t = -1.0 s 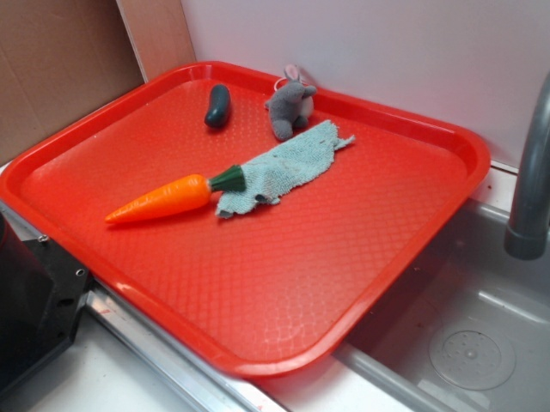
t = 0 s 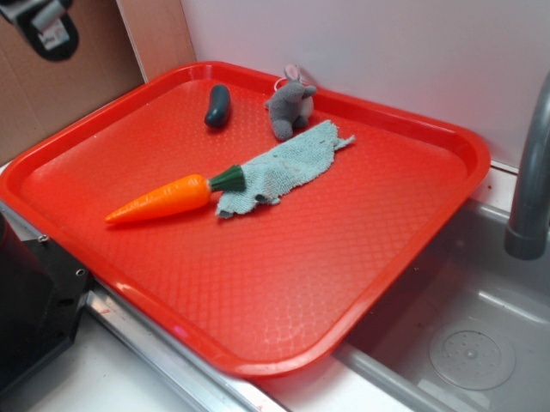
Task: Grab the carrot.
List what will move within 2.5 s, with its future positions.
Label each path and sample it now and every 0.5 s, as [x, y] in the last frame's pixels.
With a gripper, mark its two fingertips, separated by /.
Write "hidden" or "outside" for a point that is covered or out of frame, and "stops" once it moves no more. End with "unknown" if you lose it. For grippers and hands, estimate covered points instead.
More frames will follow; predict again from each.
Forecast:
orange toy carrot: [177, 196] [177, 196] [177, 196] [177, 197] [169, 180] [161, 162]
robot's right gripper: [37, 21]/[69, 45] [97, 98]/[119, 132] [148, 153]/[170, 194] [162, 189]/[185, 230] [163, 201]/[179, 225] [141, 154]/[166, 172]

